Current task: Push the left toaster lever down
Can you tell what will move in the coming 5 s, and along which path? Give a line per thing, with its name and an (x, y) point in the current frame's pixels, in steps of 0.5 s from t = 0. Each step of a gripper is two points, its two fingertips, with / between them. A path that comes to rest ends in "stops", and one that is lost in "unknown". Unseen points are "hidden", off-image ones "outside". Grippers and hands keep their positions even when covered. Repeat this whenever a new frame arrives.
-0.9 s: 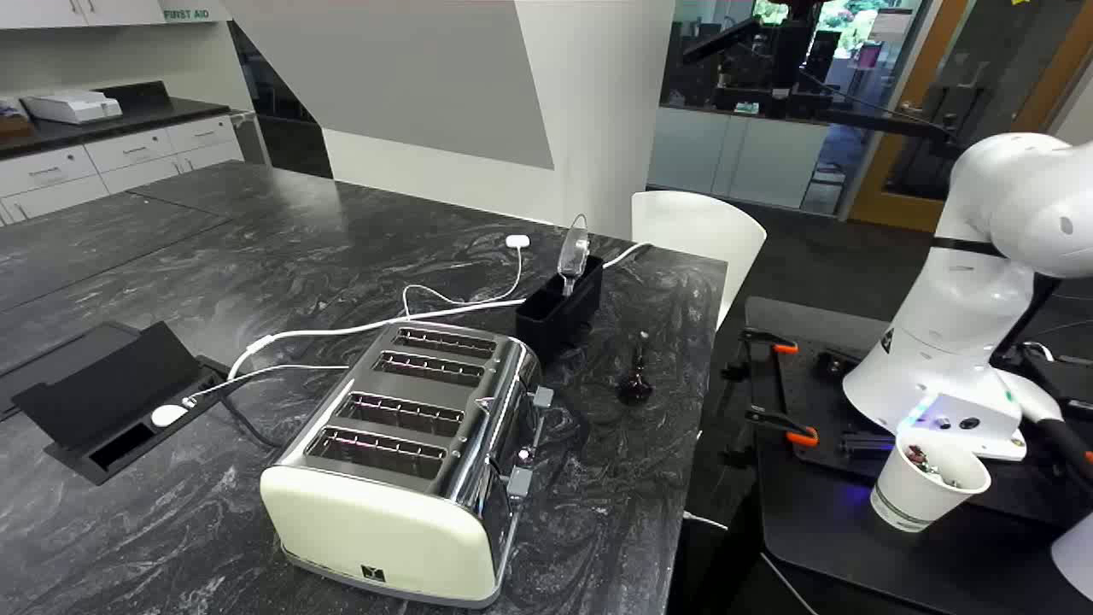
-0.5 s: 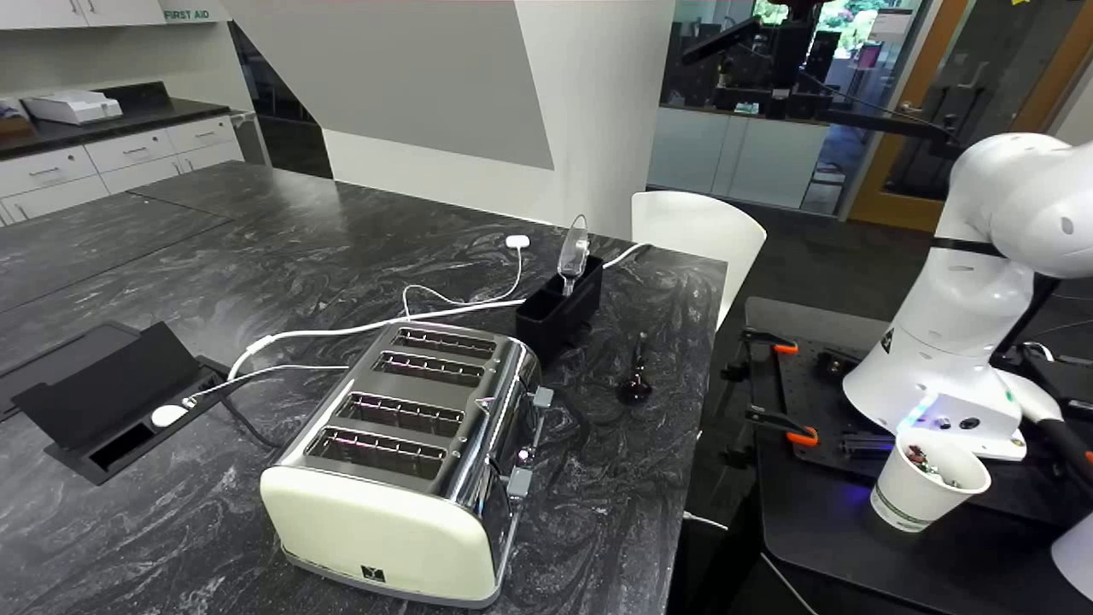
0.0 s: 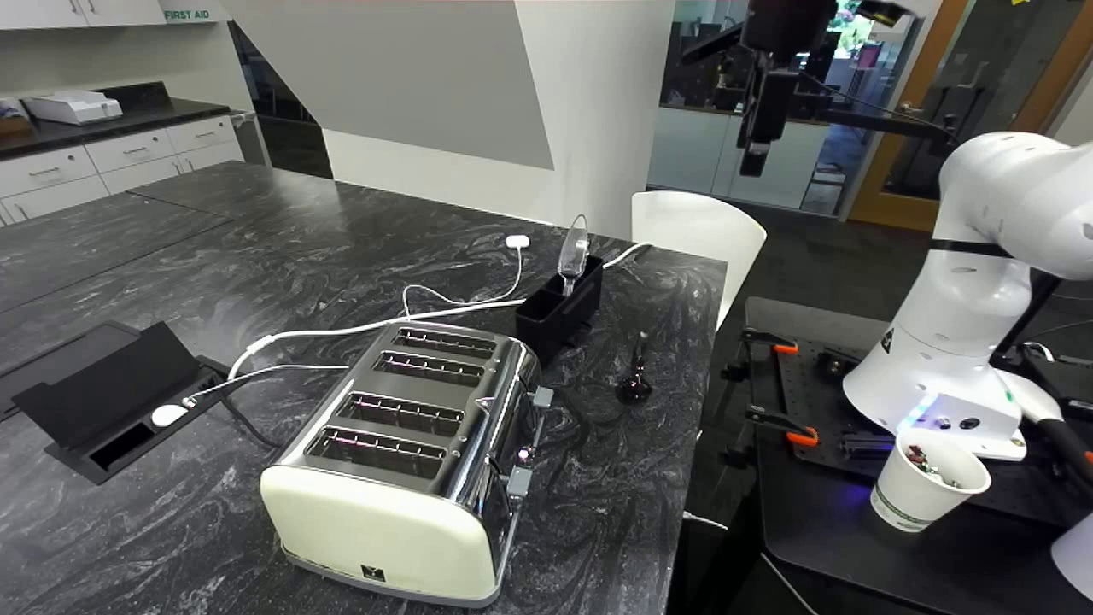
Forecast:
gray toaster lever: (519, 482) (519, 482) (519, 482) (519, 482) (519, 482) (519, 482) (519, 482) (519, 486) (519, 495) (519, 511) (521, 511)
gripper: (741, 148)/(747, 173) (644, 237)/(637, 271) (614, 313)/(595, 359) (593, 379)/(571, 436) (560, 446)/(546, 491) (525, 470)/(524, 474) (516, 468)/(516, 468) (520, 475)/(520, 476) (519, 486)/(519, 487) (521, 499)/(521, 500) (523, 502)/(523, 503)

